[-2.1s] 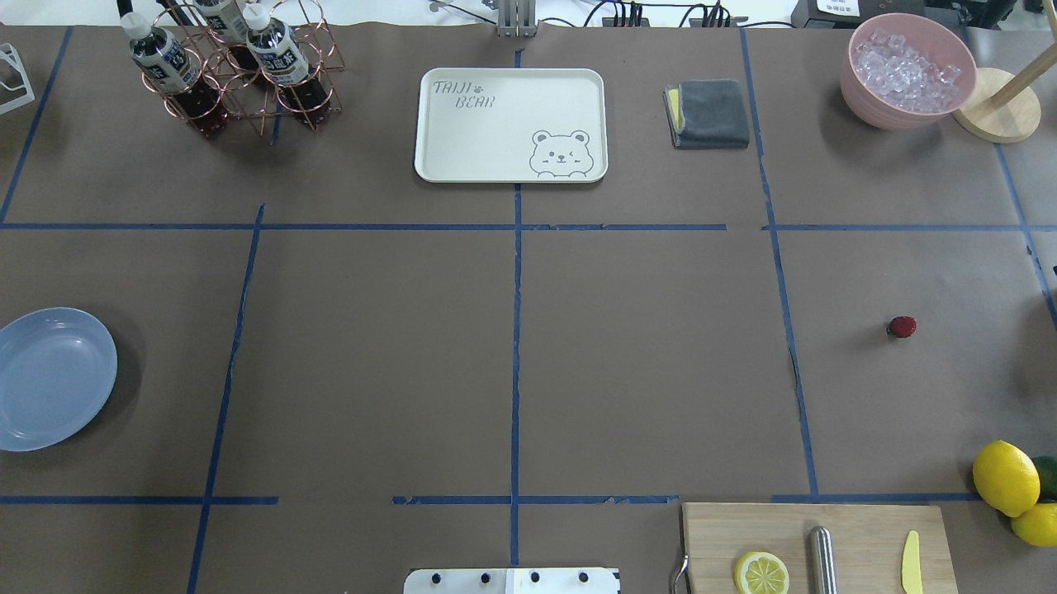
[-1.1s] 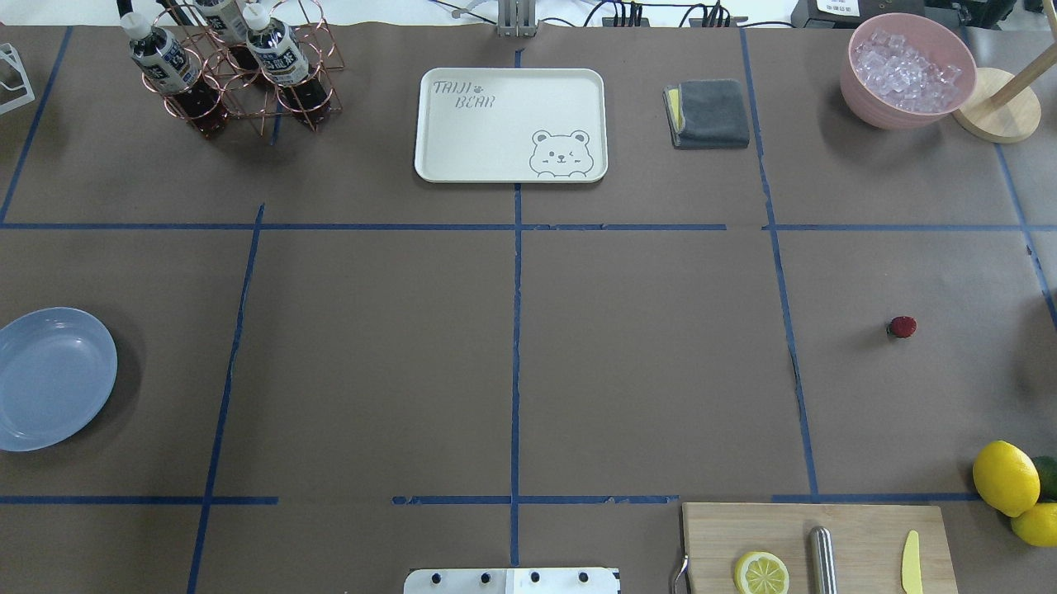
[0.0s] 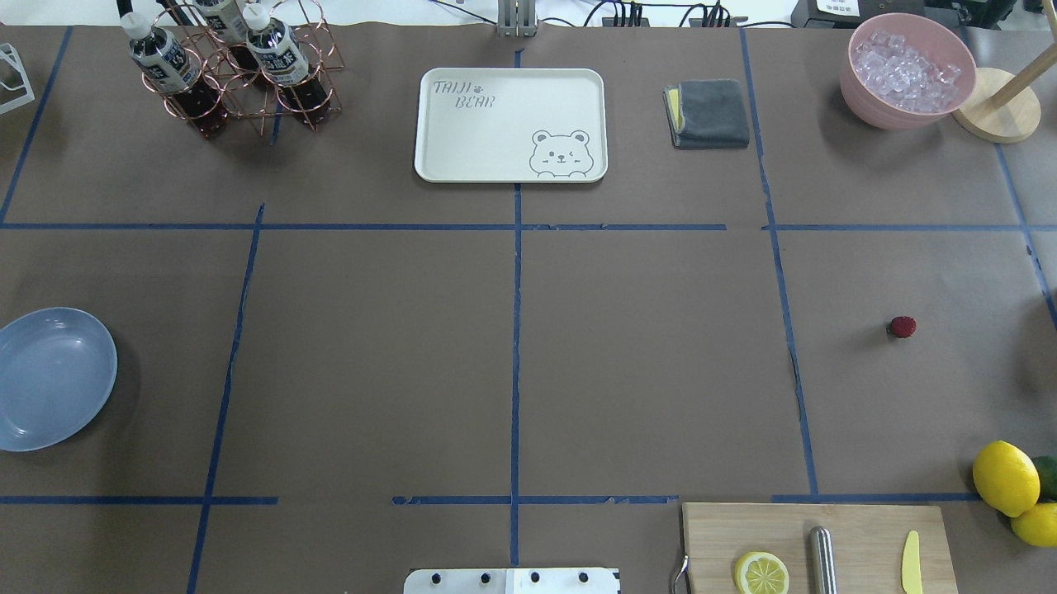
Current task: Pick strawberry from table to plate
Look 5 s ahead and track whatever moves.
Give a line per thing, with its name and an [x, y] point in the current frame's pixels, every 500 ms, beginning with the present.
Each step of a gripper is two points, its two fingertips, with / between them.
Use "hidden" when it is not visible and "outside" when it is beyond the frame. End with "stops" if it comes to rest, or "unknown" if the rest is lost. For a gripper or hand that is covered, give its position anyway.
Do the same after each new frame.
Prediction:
blue plate: [43, 380] [43, 380] [43, 380] [43, 380] [80, 356] [186, 310] [407, 299] [479, 314] [497, 321] [510, 326] [519, 330]
robot's left gripper: outside outside/[3, 348] outside/[6, 353] outside/[3, 354] [14, 334]/[17, 335] [109, 303]/[112, 303] [350, 316]/[353, 315] [425, 337]/[428, 336] [449, 346]/[451, 345] [448, 339]/[467, 334] [433, 332]/[486, 316]
robot's right gripper: outside outside outside outside outside outside [1036, 268]/outside [1026, 266]/outside [1017, 264]/outside [978, 273]/[1023, 272] [874, 306]/[929, 299]

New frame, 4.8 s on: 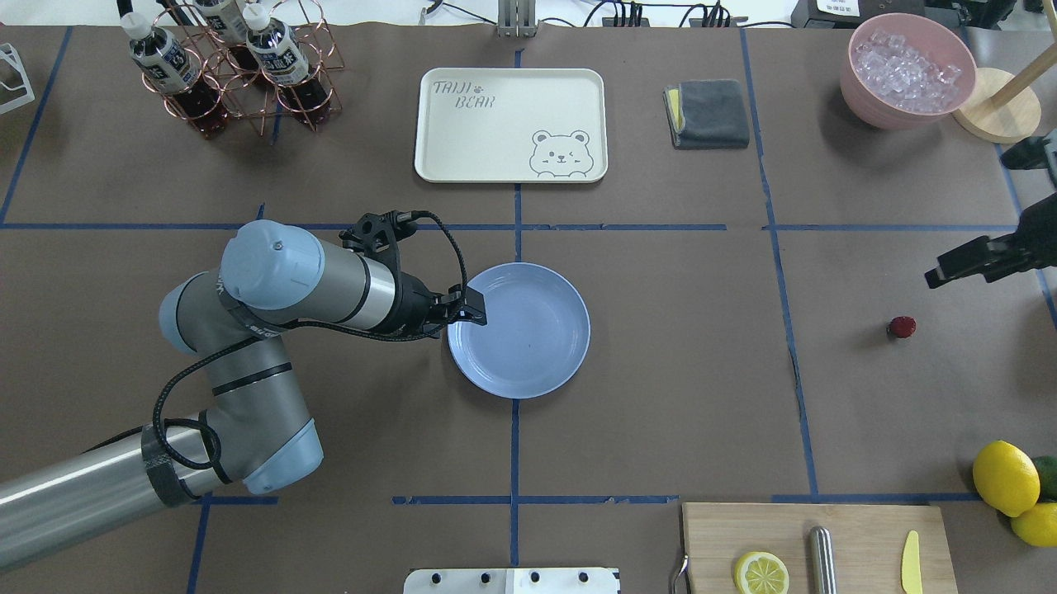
red strawberry: [902, 327] [902, 327] [902, 327] [862, 319] [808, 309] [675, 312] [518, 324] [507, 322] [512, 322] stops
robot's left gripper: [437, 333]/[482, 320] [433, 330]/[486, 314] [431, 327]/[484, 312] [430, 327]/[483, 311] [414, 324]/[467, 308] [328, 298]/[380, 285] [295, 293]/[348, 283] stops
robot's right gripper: [900, 293]/[953, 286] [866, 325]/[920, 317] [867, 334]/[917, 327] [878, 334]/[900, 331] [819, 314]/[838, 313] [611, 321]/[632, 327] [498, 326]/[519, 333] [490, 321]/[510, 328] [497, 321]/[517, 328] [505, 325]/[525, 332] [491, 326]/[536, 340]

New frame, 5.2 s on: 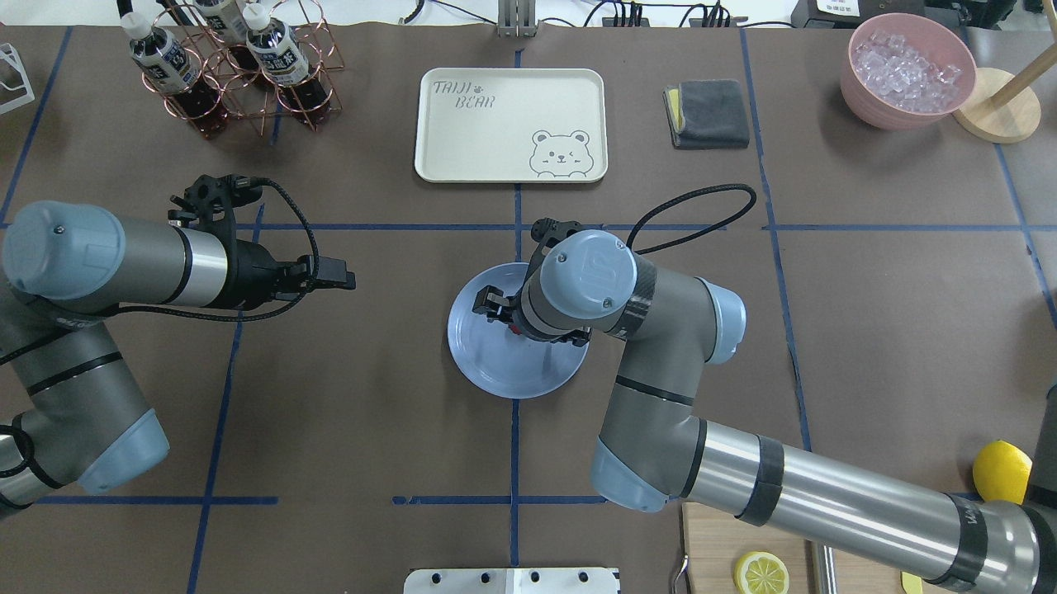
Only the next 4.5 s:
robot's left gripper: [295, 295]/[348, 285] [250, 301]/[304, 296] [132, 272]/[186, 283] outside outside outside outside outside outside outside
robot's right gripper: [490, 319]/[548, 338] [649, 268]/[713, 280] [928, 207]/[986, 204] outside outside outside outside outside outside outside

